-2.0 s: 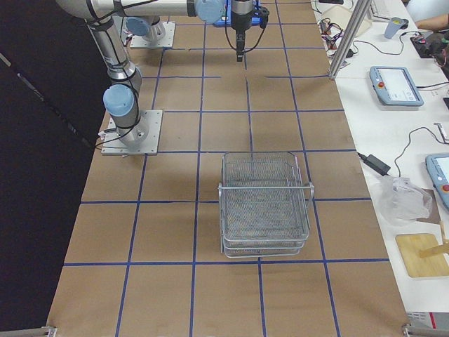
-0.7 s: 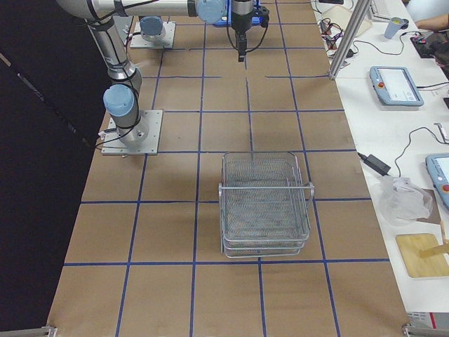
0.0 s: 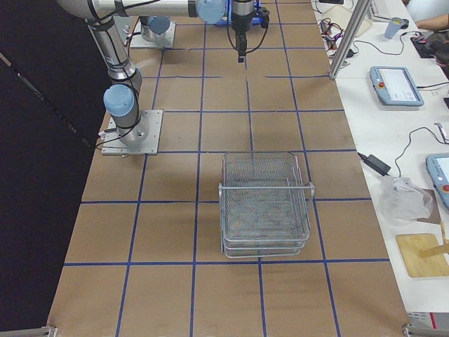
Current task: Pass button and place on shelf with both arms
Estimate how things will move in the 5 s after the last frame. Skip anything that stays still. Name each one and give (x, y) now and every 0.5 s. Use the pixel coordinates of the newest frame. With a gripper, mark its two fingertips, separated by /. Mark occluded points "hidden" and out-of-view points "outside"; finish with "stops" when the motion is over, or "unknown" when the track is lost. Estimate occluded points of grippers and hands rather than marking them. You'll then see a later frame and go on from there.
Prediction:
black two-finger gripper: (241, 62)/(241, 56) (240, 63)/(241, 57) (239, 64)/(240, 58) (239, 64)/(240, 58) (242, 62)/(242, 56) (244, 61)/(243, 55) (246, 60)/(243, 53) (247, 62)/(235, 50) (246, 57)/(228, 48) (245, 52)/(221, 47) (244, 46)/(219, 42)

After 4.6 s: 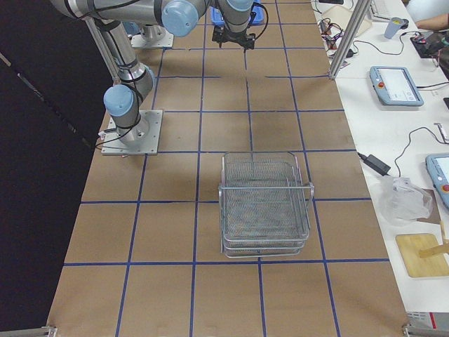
red push button: hidden hidden hidden (230, 31) (228, 30) (227, 28) (226, 27) (226, 28) (225, 28) (236, 71) (246, 115)
black two-finger gripper: (245, 51)/(220, 46) (244, 45)/(219, 41) (243, 39)/(218, 37) (242, 34)/(218, 32) (239, 32)/(218, 30) (236, 30)/(218, 29) (233, 29)/(218, 27) (232, 29)/(219, 28) (232, 29)/(219, 28) (242, 73)/(229, 71) (253, 117)/(240, 114)

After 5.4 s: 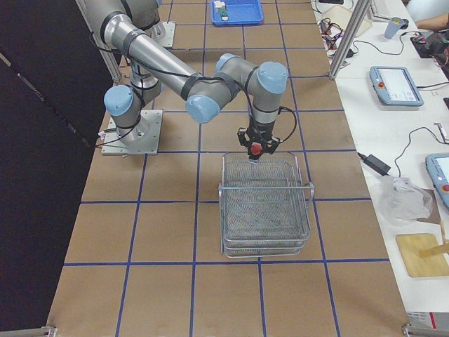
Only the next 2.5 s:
red push button: (255, 152) (254, 157) (252, 161) stops
black two-finger gripper: (262, 154)/(249, 151) (263, 155)/(246, 151) (263, 156)/(244, 151) (259, 127)/(244, 120) (254, 87)/(245, 78) (251, 63)/(246, 53)

